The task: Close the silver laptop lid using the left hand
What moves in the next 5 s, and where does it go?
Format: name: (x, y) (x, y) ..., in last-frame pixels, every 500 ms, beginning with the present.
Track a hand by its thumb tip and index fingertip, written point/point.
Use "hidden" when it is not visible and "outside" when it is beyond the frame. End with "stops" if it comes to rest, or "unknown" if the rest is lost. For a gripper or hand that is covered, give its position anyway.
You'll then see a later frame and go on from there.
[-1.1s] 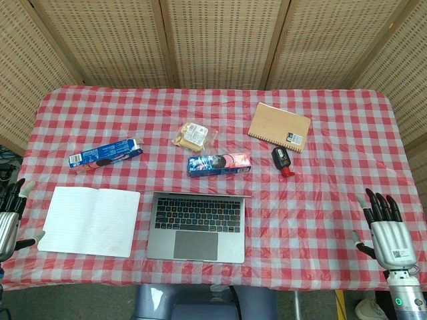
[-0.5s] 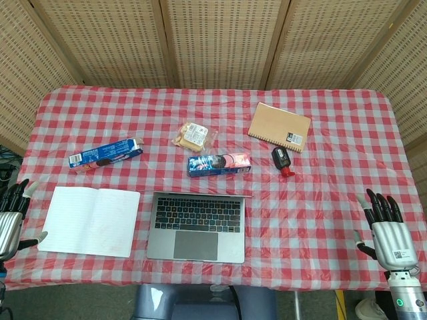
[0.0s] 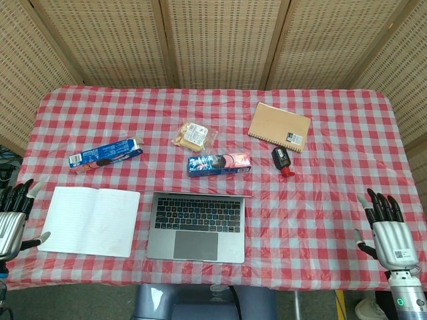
left robot hand: (49, 233)/(43, 182) (79, 225)/(83, 183) (99, 207)/(124, 179) (125, 200)/(153, 172) (147, 195)/(173, 172) (161, 197)/(184, 183) (165, 206)/(185, 199) (166, 216)/(185, 210) (167, 228)/(185, 224) (167, 239)/(184, 237) (169, 248)/(185, 245)

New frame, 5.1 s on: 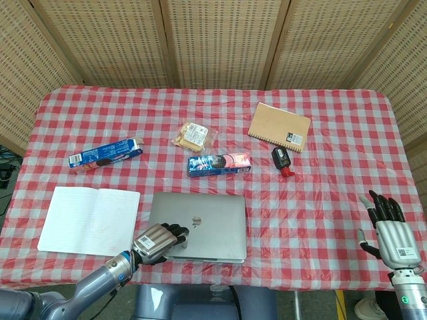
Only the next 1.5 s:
left robot hand: (169, 249)/(185, 246) (168, 251)/(184, 248) (166, 245)/(184, 232) (165, 235)/(184, 206)

